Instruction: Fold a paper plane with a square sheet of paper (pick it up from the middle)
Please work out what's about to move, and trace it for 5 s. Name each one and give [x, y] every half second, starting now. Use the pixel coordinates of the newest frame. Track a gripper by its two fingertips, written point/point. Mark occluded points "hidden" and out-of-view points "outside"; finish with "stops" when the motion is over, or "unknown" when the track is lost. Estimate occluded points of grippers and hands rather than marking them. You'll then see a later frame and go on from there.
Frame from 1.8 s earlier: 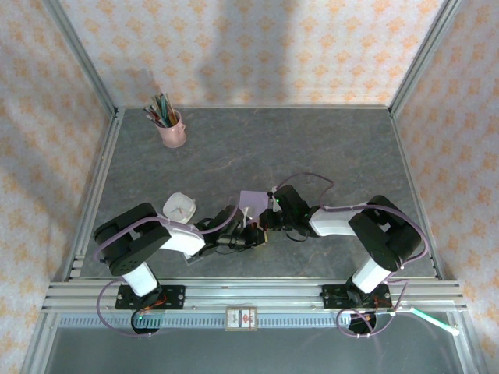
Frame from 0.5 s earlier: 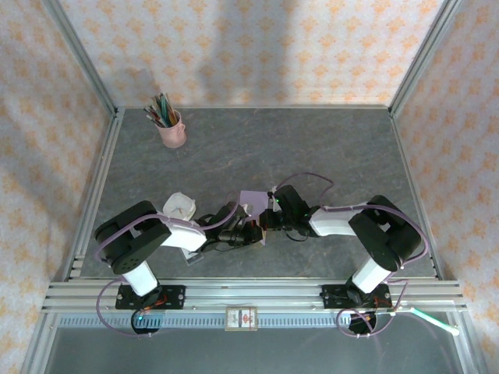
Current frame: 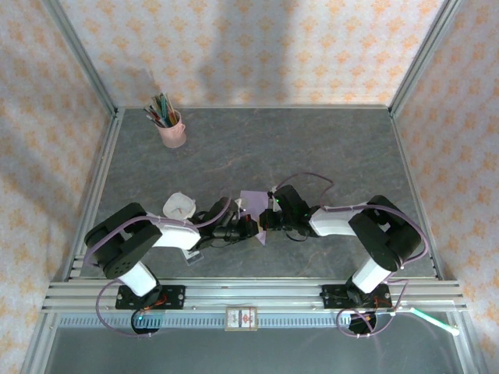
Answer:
robot's left gripper: [259, 230]/[260, 229] [257, 231]/[258, 231] [255, 231]/[256, 231] [252, 223]/[252, 223] [251, 224]/[252, 223] [250, 222]/[251, 222] [248, 217]/[248, 217] [247, 216]/[248, 216] [249, 217]/[250, 217] stops

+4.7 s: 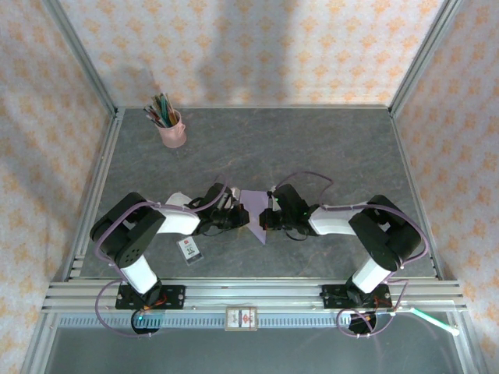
robot's right gripper: [261, 221]/[261, 221] [264, 219]/[268, 219] [260, 219]/[261, 219] [254, 232]/[254, 232] [258, 235]/[258, 235] [267, 242]/[267, 242] [261, 229]/[261, 229] [254, 233]/[254, 233] [265, 242]/[265, 242] [258, 228]/[258, 228] [259, 234]/[259, 234]

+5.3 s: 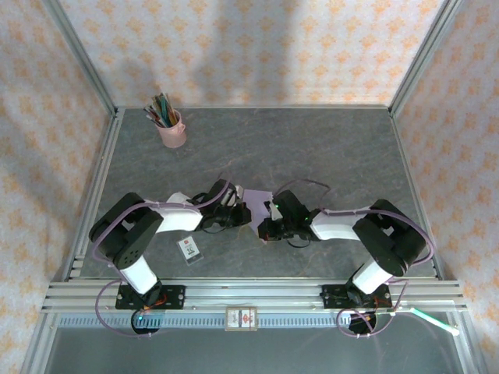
robot's left gripper: [250, 218]/[251, 218] [252, 224]/[253, 223] [249, 218]/[250, 218] [240, 205]/[242, 205] [230, 199]/[235, 197] [234, 214]/[242, 211] [240, 213]/[248, 210] stops
robot's right gripper: [259, 234]/[259, 234] [260, 234]/[260, 234] [260, 235]/[260, 235] [260, 235]/[260, 235] [260, 233]/[261, 233] [262, 216]/[262, 216] [266, 219]/[266, 219] stops

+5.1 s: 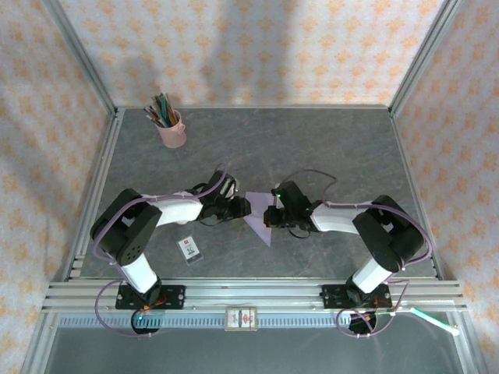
purple folded paper: [260, 215] [260, 215] [260, 216] [260, 216] [260, 216] [260, 216] [260, 216] [257, 214] [252, 213] stops
robot's right gripper: [266, 219]/[266, 219] [266, 219]/[266, 219] [264, 218]/[266, 218] [267, 220]/[267, 220] [268, 221]/[268, 221] [268, 221]/[268, 221] [268, 221]/[269, 221] [267, 216]/[272, 215] [250, 224]/[260, 219] [250, 228]/[260, 225] [253, 225]/[262, 223]

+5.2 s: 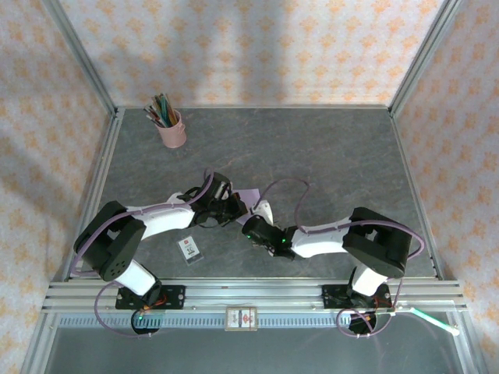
purple folded paper: [249, 212] [251, 212] [252, 213] [252, 215] [252, 217] [253, 217] [253, 218] [253, 218] stops
robot's left gripper: [246, 212]/[247, 212] [247, 214]/[247, 214] [242, 211]/[249, 208] [240, 211]/[243, 209] [240, 217]/[242, 216] [236, 211]/[242, 207] [240, 210]/[248, 206] [248, 207]/[253, 204] [250, 205]/[250, 205] [245, 203]/[249, 202] [233, 199]/[239, 196]
robot's right gripper: [253, 225]/[261, 222] [254, 221]/[259, 220] [258, 220]/[258, 220] [257, 224]/[257, 224] [258, 227]/[259, 227] [260, 227]/[261, 227] stops

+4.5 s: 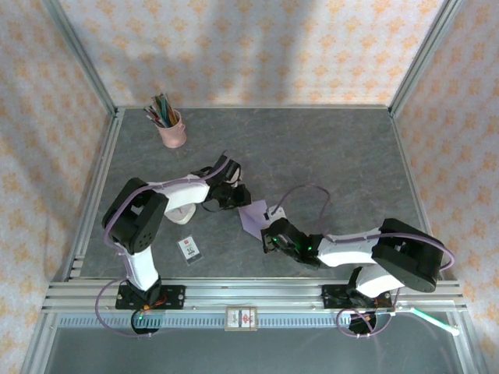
robot's left gripper: [245, 204]/[249, 202] [232, 198]/[239, 195] [248, 220]/[249, 219] [246, 227]/[247, 226] [246, 228]/[247, 228] [246, 228]/[247, 228] [246, 228]/[247, 228] [244, 227]/[247, 226] [242, 223]/[247, 222] [251, 224]/[254, 223] [255, 223]/[258, 222]

